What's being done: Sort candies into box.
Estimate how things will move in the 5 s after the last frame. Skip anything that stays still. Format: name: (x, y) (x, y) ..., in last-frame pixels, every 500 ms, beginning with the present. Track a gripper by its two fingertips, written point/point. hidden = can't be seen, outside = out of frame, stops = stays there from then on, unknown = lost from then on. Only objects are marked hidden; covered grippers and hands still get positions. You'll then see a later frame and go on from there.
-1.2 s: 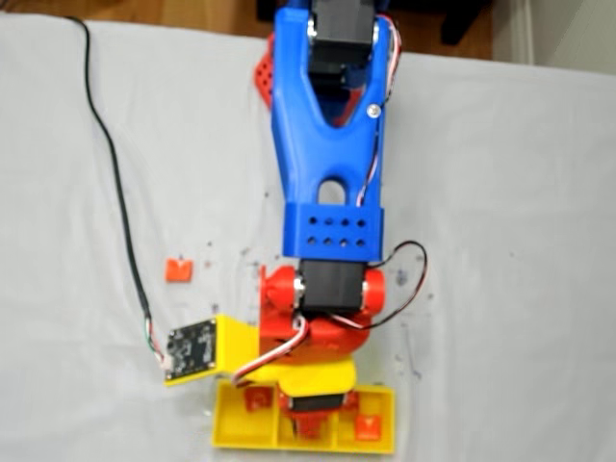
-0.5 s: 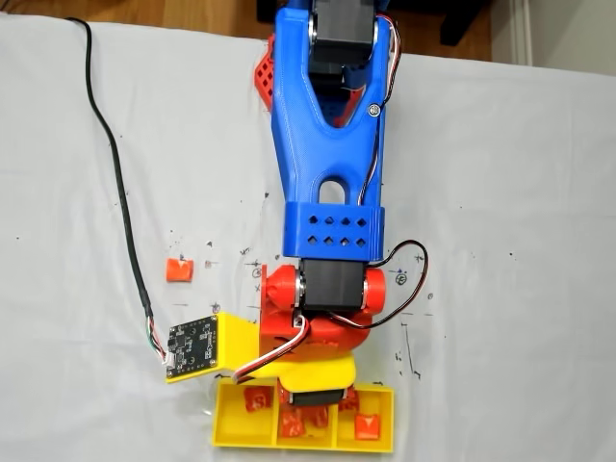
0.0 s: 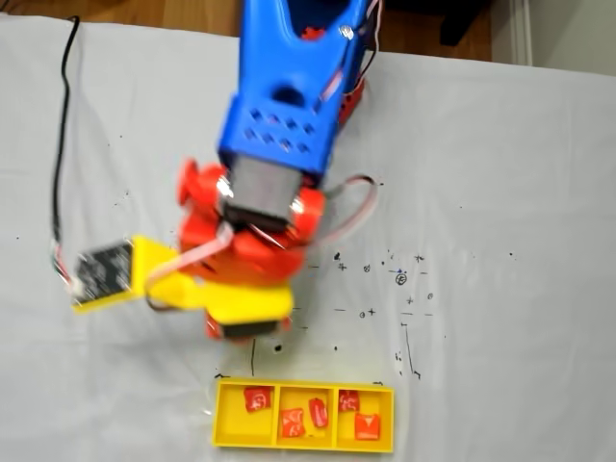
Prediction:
gripper: (267, 369)/(267, 369) (184, 302)/(183, 302) (169, 290)/(131, 295) (175, 294)/(109, 305) (175, 301)/(119, 310) (181, 304)/(126, 314) (187, 322)/(168, 324) (229, 407)/(207, 404) (271, 433)/(249, 431) (270, 439)/(249, 437) (266, 437)/(211, 434)

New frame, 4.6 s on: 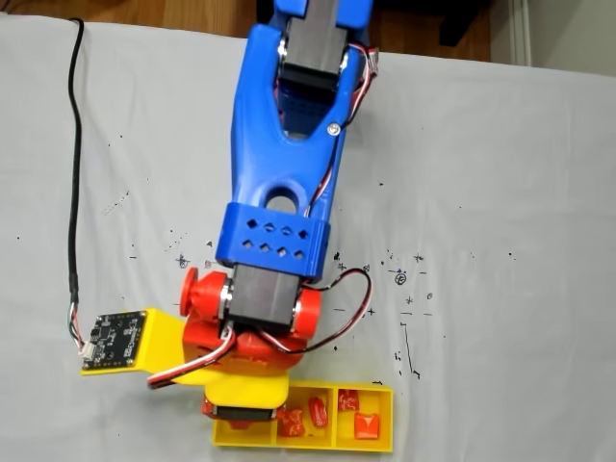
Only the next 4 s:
gripper: (270, 439)/(249, 437) (266, 435)/(188, 431) (267, 431)/(222, 429) (303, 371)/(303, 371) (325, 296)/(325, 296) (325, 255)/(325, 255) (324, 245)/(324, 245) (316, 247)/(316, 247) (313, 246)/(312, 246)

